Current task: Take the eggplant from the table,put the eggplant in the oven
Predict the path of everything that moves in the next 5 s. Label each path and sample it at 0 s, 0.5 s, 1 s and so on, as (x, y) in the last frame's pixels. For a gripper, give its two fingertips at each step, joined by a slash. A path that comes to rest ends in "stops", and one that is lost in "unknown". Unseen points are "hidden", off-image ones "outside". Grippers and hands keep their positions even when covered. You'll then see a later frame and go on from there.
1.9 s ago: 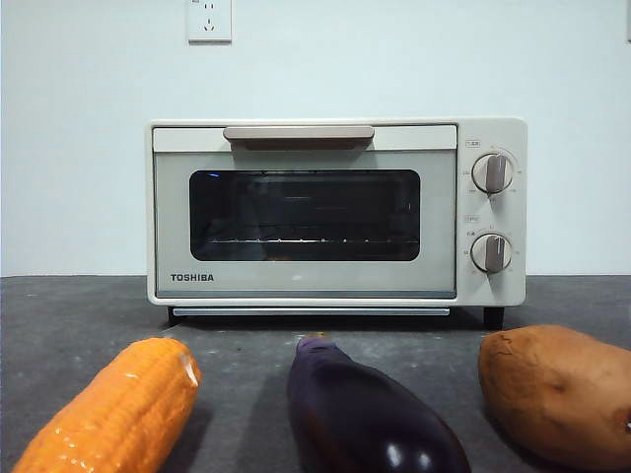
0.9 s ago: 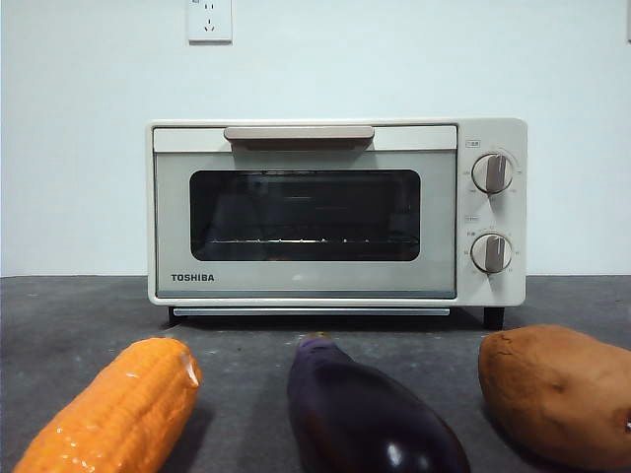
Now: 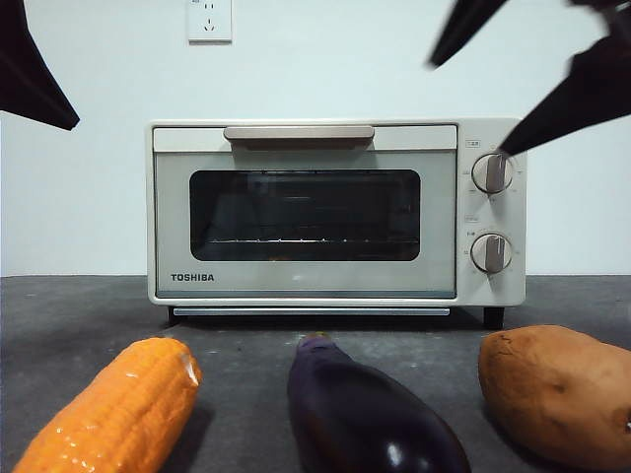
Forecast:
purple eggplant: (373, 419) (374, 419) (420, 413) (488, 97) hidden hidden hidden (567, 3) (459, 80) (353, 174) (354, 221)
oven door with glass window: (305, 212) (305, 212) (305, 212) (305, 212) (305, 212) (303, 213) (300, 235) (296, 295) (294, 321) stops
left gripper: (74, 127)/(77, 121) (74, 127)/(77, 121) (74, 127)/(77, 121) (162, 89)/(166, 84) (257, 119)/(262, 116) (277, 135)/(283, 132) (243, 146)/(251, 144) (174, 122)/(179, 118) (73, 172)/(78, 166) (20, 221)/(26, 215) (19, 226)/(25, 220)
right gripper: (432, 65)/(503, 152) (284, 305)/(396, 316) (296, 387)/(391, 387) outside outside outside outside outside (337, 142)/(327, 152) (325, 180)/(313, 190) (323, 225)/(311, 238)

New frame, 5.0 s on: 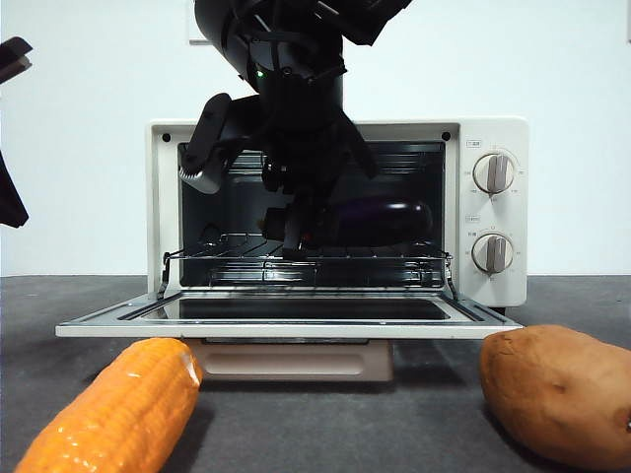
oven door with glass window: (294, 321) (294, 321) (294, 321) (294, 321) (294, 321) (297, 304) (303, 246) (306, 213) stops
left gripper: (19, 226)/(25, 220) (19, 227)/(25, 221) (34, 286)/(41, 280) (58, 350)/(66, 344) (81, 368)/(88, 361) (98, 347)/(106, 339) (131, 250)/(135, 243) (153, 144)/(155, 138) (125, 82)/(130, 76) (55, 76)/(60, 70) outside
right gripper: (323, 227)/(312, 239) (317, 223)/(297, 240) (291, 129)/(282, 144) outside outside outside outside outside outside (603, 166)/(611, 164) outside

